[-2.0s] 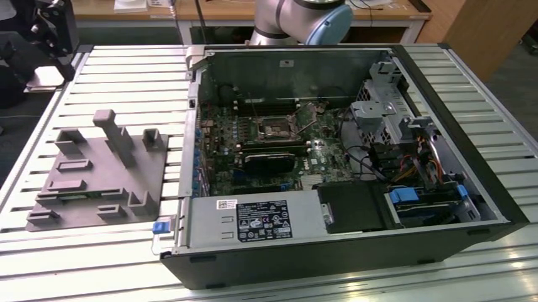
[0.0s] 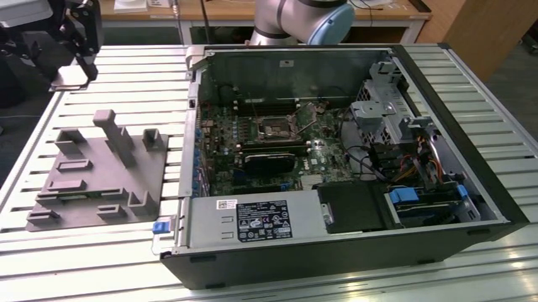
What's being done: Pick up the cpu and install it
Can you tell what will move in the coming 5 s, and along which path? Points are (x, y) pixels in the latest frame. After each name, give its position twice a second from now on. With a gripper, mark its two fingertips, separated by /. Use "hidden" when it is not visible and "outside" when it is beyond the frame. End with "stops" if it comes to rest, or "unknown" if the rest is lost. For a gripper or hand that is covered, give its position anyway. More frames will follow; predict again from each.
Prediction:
square silver CPU: (70, 78) (74, 78) (79, 77) (84, 77) (88, 77) (92, 77) (97, 76) (100, 76) (103, 76) (107, 76) (110, 76)
gripper: (96, 90)/(63, 92) (101, 90)/(67, 91) (105, 90)/(71, 91) (109, 89)/(75, 91) (113, 89)/(80, 91) (117, 89)/(83, 91) (120, 89)/(87, 91) (124, 89)/(91, 90) (128, 88)/(95, 90) (131, 88)/(98, 90) (134, 88)/(101, 90)

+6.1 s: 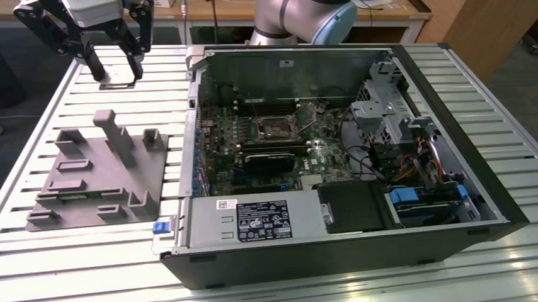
square silver CPU: (118, 75) (121, 75) (126, 75) (131, 75) (136, 75) (150, 75) (163, 75) (176, 75) (193, 73) (209, 70) (220, 67)
gripper: (140, 88)/(108, 90) (144, 88)/(112, 89) (150, 87)/(117, 89) (153, 87)/(121, 89) (158, 87)/(126, 89) (167, 87)/(136, 88) (181, 86)/(150, 88) (196, 85)/(165, 87) (211, 84)/(181, 85) (224, 81)/(195, 82) (234, 78)/(205, 79)

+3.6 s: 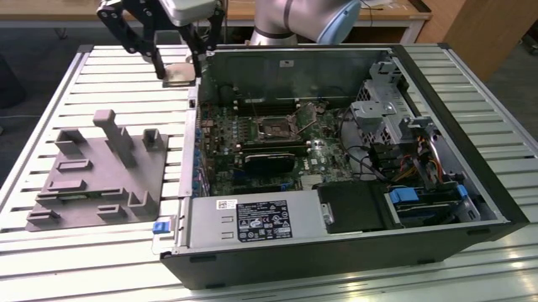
square silver CPU: (179, 75) (197, 72) (211, 69) (222, 66) (232, 64) (241, 62) (252, 61) (265, 59) (274, 58) (280, 57) (281, 57)
gripper: (199, 85)/(168, 87) (215, 83)/(184, 85) (226, 80)/(197, 82) (236, 77)/(207, 78) (245, 74)/(218, 75) (255, 71)/(228, 73) (265, 69)/(239, 71) (275, 68)/(250, 69) (284, 66)/(259, 67) (291, 65)/(266, 66) (292, 65)/(267, 66)

